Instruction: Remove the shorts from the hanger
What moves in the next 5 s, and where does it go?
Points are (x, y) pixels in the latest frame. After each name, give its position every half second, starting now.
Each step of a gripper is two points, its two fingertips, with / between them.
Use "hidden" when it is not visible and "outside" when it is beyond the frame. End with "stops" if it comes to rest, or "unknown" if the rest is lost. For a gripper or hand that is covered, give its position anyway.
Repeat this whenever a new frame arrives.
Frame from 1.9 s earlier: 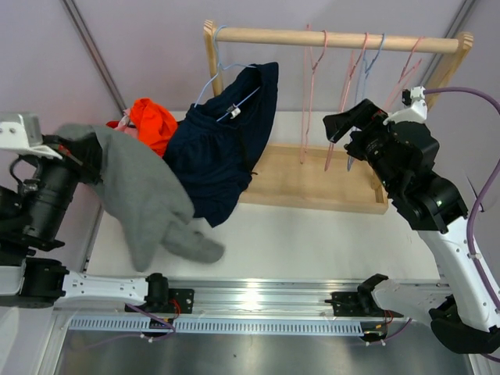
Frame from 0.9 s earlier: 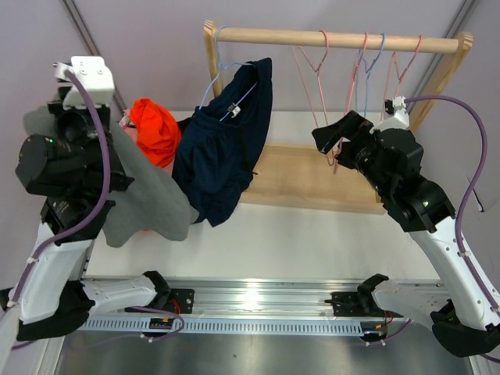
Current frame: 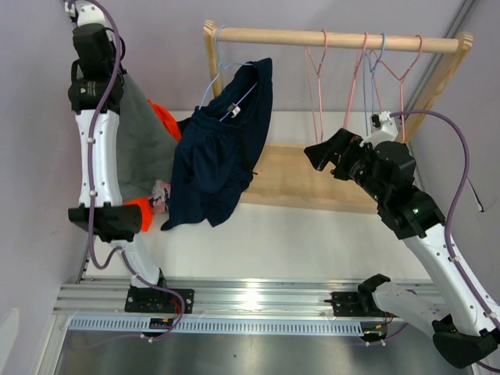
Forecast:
navy shorts: (220, 148) (220, 148) (210, 147) (209, 146) (210, 145) (210, 145) (210, 145) (211, 145) (212, 147) (223, 145) (226, 151)
blue wire hanger: (225, 82) (225, 82) (214, 78) (212, 77) (214, 77) (214, 77) (214, 77) (215, 77) (217, 76) (223, 76) (224, 82)
wooden clothes rack: (328, 125) (328, 125) (316, 123) stops
robot's left gripper: (102, 62)/(104, 61) (119, 145)/(148, 136) (131, 184)/(160, 175) (138, 186)/(165, 178) (140, 185)/(167, 177) (140, 185)/(167, 177) (143, 184)/(171, 177) (143, 184)/(171, 178) (149, 182)/(177, 178) (173, 160)/(200, 167) (200, 168)/(222, 181)
robot's right gripper: (306, 149)/(330, 156) (234, 108)/(258, 105) (194, 79)/(222, 79) (213, 131)/(243, 131) (258, 121)/(285, 125) (177, 90)/(210, 89) (178, 88)/(208, 89) (182, 91)/(192, 92) (191, 94)/(193, 94) (206, 96)/(207, 96) (208, 99)/(209, 99)

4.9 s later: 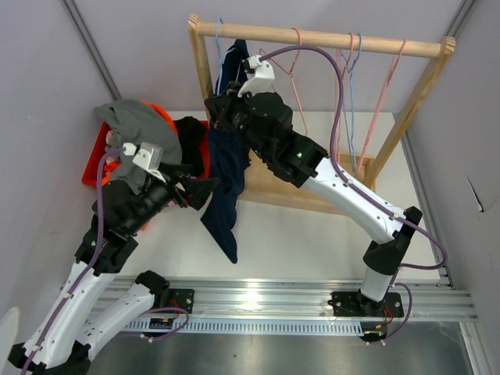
navy shorts: (227, 148) (224, 161) (220, 182) (217, 208) (218, 211) (218, 213) (218, 213) (218, 212) (220, 208) (223, 191) (227, 179)
blue wire hanger: (224, 78) (225, 94) (224, 125) (218, 172) (212, 183) (207, 188) (206, 189) (206, 187) (213, 173) (223, 139) (225, 120)
robot's left gripper: (194, 166)/(218, 178) (220, 179)/(225, 182) (209, 187)/(209, 187) (204, 210)/(204, 210) (208, 219)/(208, 219) (207, 218)/(207, 218) (206, 218)/(206, 218) (206, 219)/(206, 219) (208, 217)/(208, 217) (232, 232)/(232, 232) (237, 233)/(237, 233)
robot's right gripper: (208, 100)/(209, 100) (209, 102)/(210, 102) (206, 99)/(221, 99) (209, 94)/(223, 95) (197, 165)/(217, 165) (187, 191)/(205, 191) (175, 197)/(191, 197) (181, 198)/(181, 198) (198, 180)/(198, 180) (209, 146)/(209, 146) (214, 127)/(214, 127)

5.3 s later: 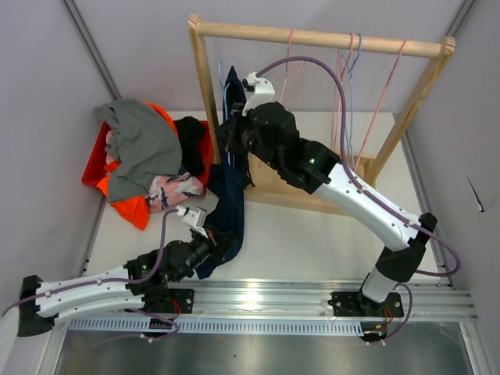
navy shorts: (228, 178) (227, 180) (227, 186) (222, 157) (221, 176) (210, 196) (169, 157) (153, 150) (156, 157) stops
blue wire hanger: (227, 120) (249, 98) (262, 138) (292, 126) (274, 179) (281, 144) (277, 88) (265, 93) (261, 91) stops
robot's left gripper: (237, 233)/(237, 233) (233, 242)/(233, 242) (230, 206)/(230, 206) (188, 151)/(188, 151) (199, 145)/(199, 145) (172, 163)/(172, 163) (118, 112)/(118, 112) (84, 61)/(84, 61) (107, 112)/(131, 97) (94, 123)/(127, 115) (152, 192)/(176, 190)
robot's right gripper: (218, 127)/(218, 127) (243, 88)/(243, 88) (246, 127)/(247, 127) (281, 114)/(281, 115) (264, 176)/(264, 176) (269, 144)/(269, 144) (270, 77)/(270, 77) (249, 89)/(249, 89) (252, 97)/(277, 107) (281, 114)/(304, 121) (393, 200)/(408, 192)

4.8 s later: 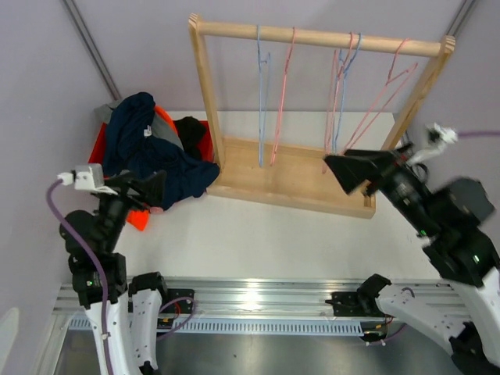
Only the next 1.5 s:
robot's left gripper: (134, 170)/(162, 169) (153, 193)/(177, 191) stops
robot's right gripper: (325, 154)/(344, 149) (378, 210)/(399, 209) (366, 212)/(390, 212) (363, 213)/(388, 212)

